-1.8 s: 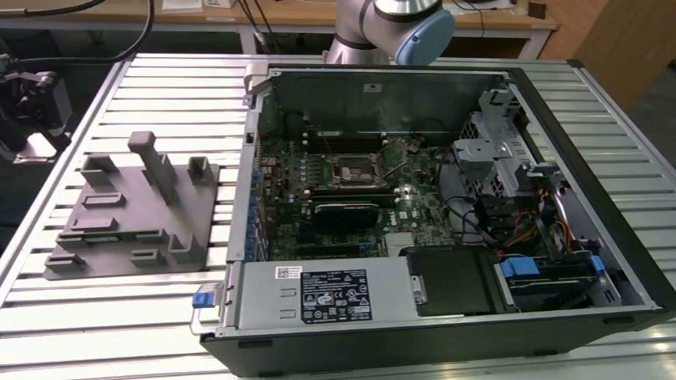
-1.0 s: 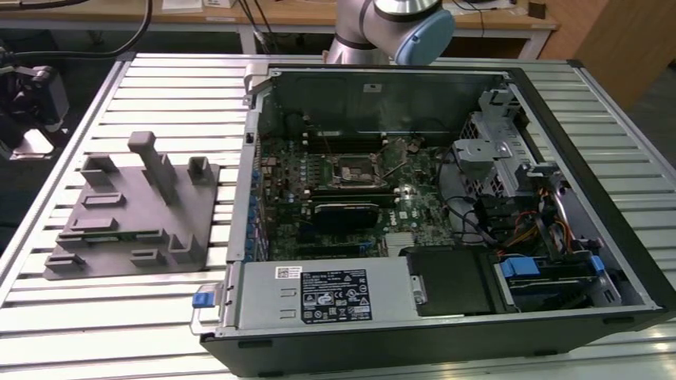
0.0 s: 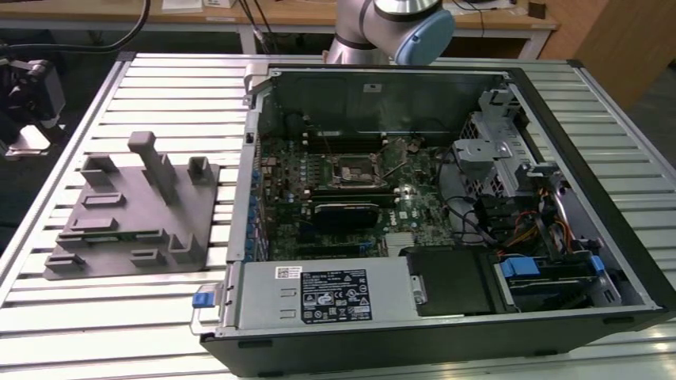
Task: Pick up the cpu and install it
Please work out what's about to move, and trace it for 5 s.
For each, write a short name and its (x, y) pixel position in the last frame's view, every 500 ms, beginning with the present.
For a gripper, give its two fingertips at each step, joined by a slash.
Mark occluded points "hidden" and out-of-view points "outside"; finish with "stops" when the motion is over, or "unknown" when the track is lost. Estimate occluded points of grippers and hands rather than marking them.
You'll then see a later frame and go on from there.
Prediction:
square silver CPU: (27, 140) (26, 138) (24, 136) (23, 135) (22, 133) (19, 129) (15, 124) (8, 116) (2, 108) (1, 104) (1, 100)
gripper: (64, 149)/(28, 149) (63, 147)/(26, 147) (62, 145)/(25, 145) (61, 144)/(24, 144) (60, 143)/(23, 143) (58, 140)/(21, 140) (53, 133)/(15, 134) (47, 126)/(8, 126) (41, 119)/(1, 119) (36, 113)/outside (33, 109)/outside

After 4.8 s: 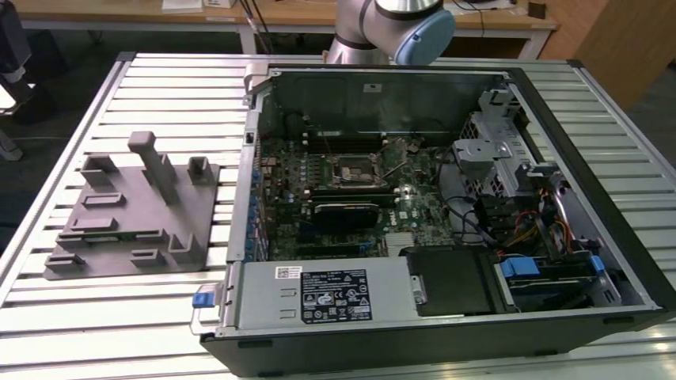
square silver CPU: (1, 101) (1, 98) (2, 94) (12, 92) (24, 92) (37, 92) (51, 92) (64, 92) (75, 92) (86, 92) (94, 92)
gripper: (34, 111)/outside (31, 106)/outside (36, 105)/outside (50, 104)/(9, 104) (62, 104)/(21, 103) (75, 103)/(34, 103) (88, 103)/(48, 103) (100, 103)/(60, 103) (110, 103)/(70, 103) (120, 103)/(80, 103) (129, 103)/(89, 103)

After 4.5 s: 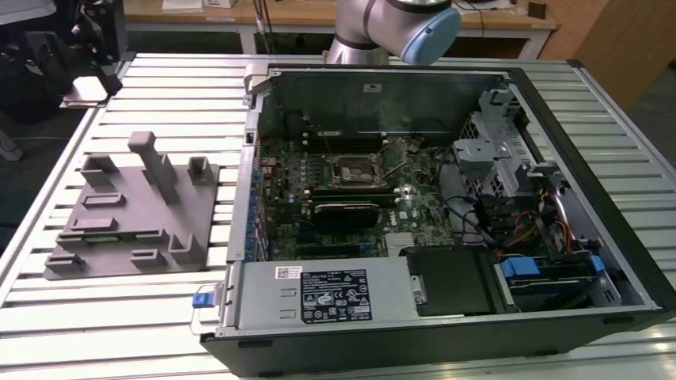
square silver CPU: (86, 92) (94, 92) (102, 92) (110, 92) (118, 92) (126, 92) (131, 92) (137, 92) (143, 92) (148, 92) (153, 92)
gripper: (120, 103)/(80, 103) (129, 103)/(89, 103) (136, 103)/(97, 103) (143, 103)/(103, 103) (149, 103)/(110, 102) (155, 103)/(116, 102) (161, 103)/(122, 102) (167, 103)/(128, 102) (172, 103)/(133, 102) (178, 103)/(139, 102) (184, 102)/(145, 102)

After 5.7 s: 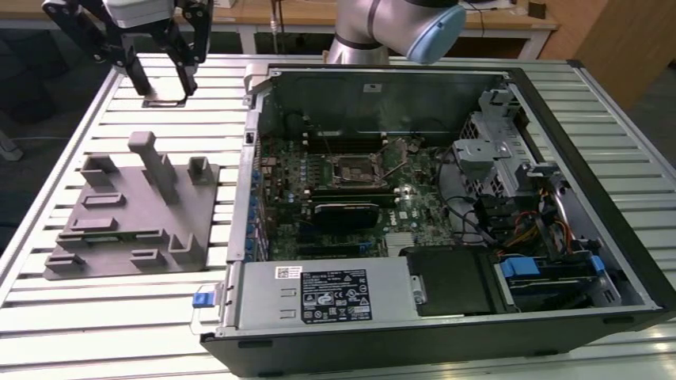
square silver CPU: (165, 92) (172, 92) (179, 92) (185, 92) (191, 92) (198, 92) (204, 92) (211, 92) (218, 92) (225, 92) (232, 92)
gripper: (192, 102)/(154, 102) (199, 102)/(160, 102) (206, 102)/(168, 102) (212, 102)/(174, 102) (218, 102)/(180, 102) (225, 102)/(187, 102) (229, 102)/(192, 102) (236, 102)/(199, 102) (243, 102)/(205, 102) (250, 102)/(213, 102) (256, 102)/(219, 102)

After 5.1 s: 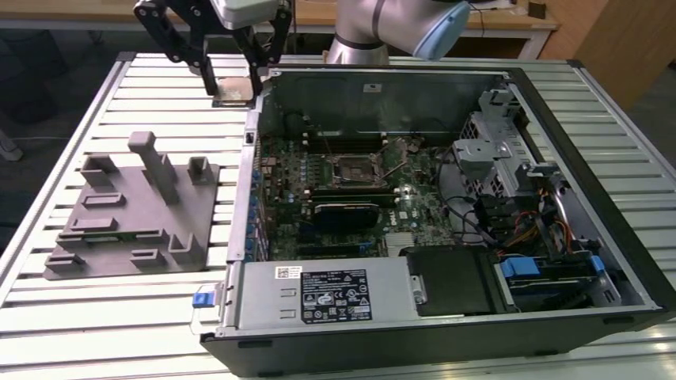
square silver CPU: (233, 92) (242, 91) (250, 91) (256, 90) (261, 89) (266, 89) (279, 87) (290, 84) (308, 82) (322, 80) (335, 77)
gripper: (258, 102)/(220, 102) (264, 102)/(227, 102) (272, 102)/(235, 102) (279, 101)/(242, 101) (284, 100)/(248, 100) (287, 100)/(251, 99) (296, 97)/(260, 97) (313, 95)/(277, 95) (329, 94)/(294, 93) (342, 90)/(308, 90) (353, 88)/(319, 88)

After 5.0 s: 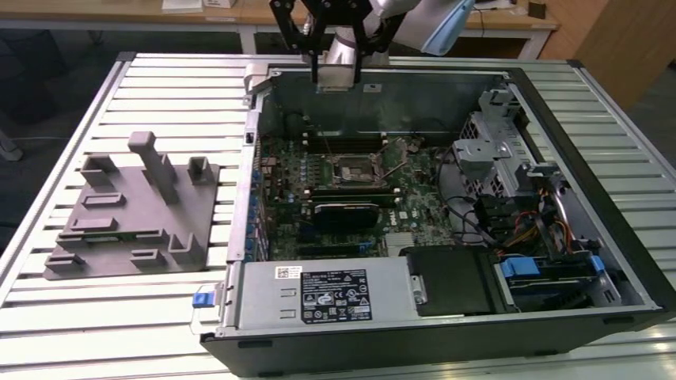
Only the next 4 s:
square silver CPU: (335, 77) (347, 78) (355, 78) (361, 78) (366, 78) stops
gripper: (353, 88)/(319, 88) (363, 88)/(329, 88) (372, 88)/(338, 88) (377, 88)/(343, 88) (382, 88)/(349, 88) stops

